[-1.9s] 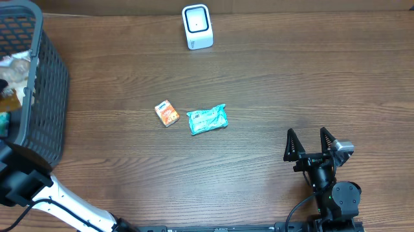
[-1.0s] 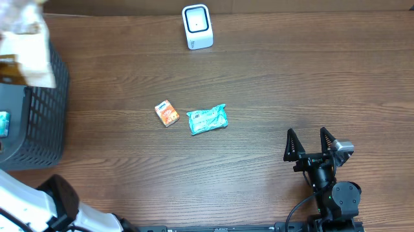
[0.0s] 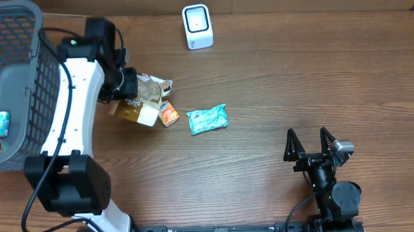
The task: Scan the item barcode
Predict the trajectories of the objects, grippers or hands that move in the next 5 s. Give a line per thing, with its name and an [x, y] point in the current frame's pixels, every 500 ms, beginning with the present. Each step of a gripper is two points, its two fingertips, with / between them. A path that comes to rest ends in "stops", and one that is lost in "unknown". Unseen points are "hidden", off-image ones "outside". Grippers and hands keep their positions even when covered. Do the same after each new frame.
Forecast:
beige and brown snack pouch: [142, 99] [146, 117] [164, 117] [170, 118] stops
small orange packet: [167, 113] [169, 114] [188, 113] [197, 111] stops
teal wipes pack: [208, 119] [208, 119] [214, 120] [221, 121] stops
robot's left gripper: [129, 96]/[129, 95] [134, 123]/[134, 123] [153, 121]/[161, 119] [145, 106]/[165, 101] [51, 64]/[96, 51] outside outside outside/[6, 130] outside/[1, 133] outside/[2, 140] outside/[14, 130]

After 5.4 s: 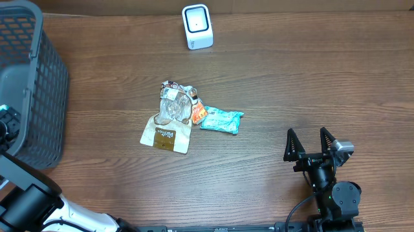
jar with green lid: [5, 135] [6, 133] [7, 132] [7, 132] hidden [14, 47] [41, 59] [90, 80] [134, 100] [138, 102] [138, 101]
robot's left gripper: outside/[17, 123] outside/[10, 117] outside/[12, 123] outside/[6, 124] outside outside [53, 48]/[68, 40] [102, 76]/[117, 70] [125, 101]/[138, 96] [126, 107]/[152, 99] [118, 94]/[147, 87]

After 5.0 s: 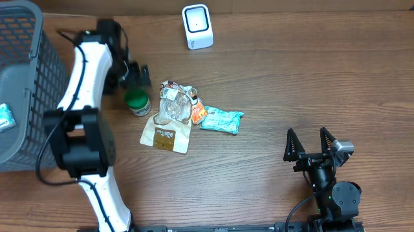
robot's left gripper: [116, 90]/[146, 83] [27, 44]/[69, 27] outside outside/[2, 107] outside/[15, 114] [2, 120]/[9, 117] [9, 125]/[9, 125] outside outside/[2, 103] outside/[11, 107] [2, 118]/[10, 114]

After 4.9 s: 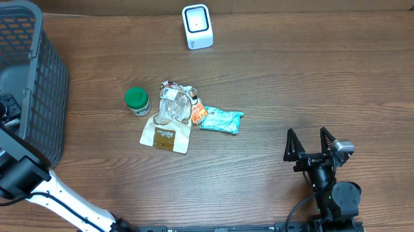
small teal tissue pack: [9, 117] [9, 117] [0, 41] [104, 67] [209, 93] [254, 107] [260, 114] stops
robot's left gripper: outside/[13, 113] [9, 116]/[9, 116] outside [148, 49]/[148, 49] [230, 97]/[230, 97] [241, 107]/[257, 111] [231, 93]/[260, 99] [100, 52]/[139, 43] [12, 85]/[51, 64] [23, 91]/[59, 72] [25, 91]/[61, 73]

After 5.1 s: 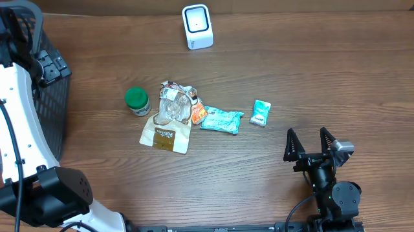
small teal tissue pack: [260, 113] [260, 113] [260, 113] [260, 113] [260, 113] [260, 113] [260, 113] [260, 113] [260, 114] [265, 119] [255, 125]
robot's right gripper: [291, 130]/[321, 129] [290, 130]/[321, 129] [284, 131]/[314, 125] [270, 113]/[298, 113] [258, 110]/[271, 113] [248, 97]/[255, 97] [251, 106]/[253, 106] [269, 95]/[272, 96] [247, 98]/[250, 99] [277, 112]/[281, 114] [261, 123]/[268, 125]

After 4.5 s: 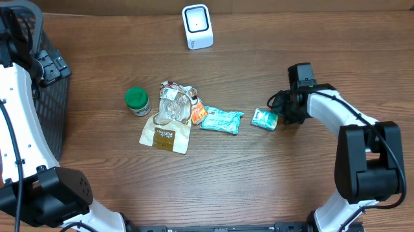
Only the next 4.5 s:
small teal tissue pack: [265, 119] [255, 125] [252, 127] [252, 127] [252, 128] [250, 122] [250, 91] [240, 72] [198, 92] [204, 32]
robot's right gripper: [277, 112]/[281, 114] [261, 123]/[268, 125] [259, 127]/[269, 130] [258, 132]/[265, 134] [258, 134]/[261, 135] [255, 126]/[255, 126] [259, 103]/[259, 103] [244, 74]/[244, 74] [200, 98]/[200, 98] [223, 42]/[223, 42]

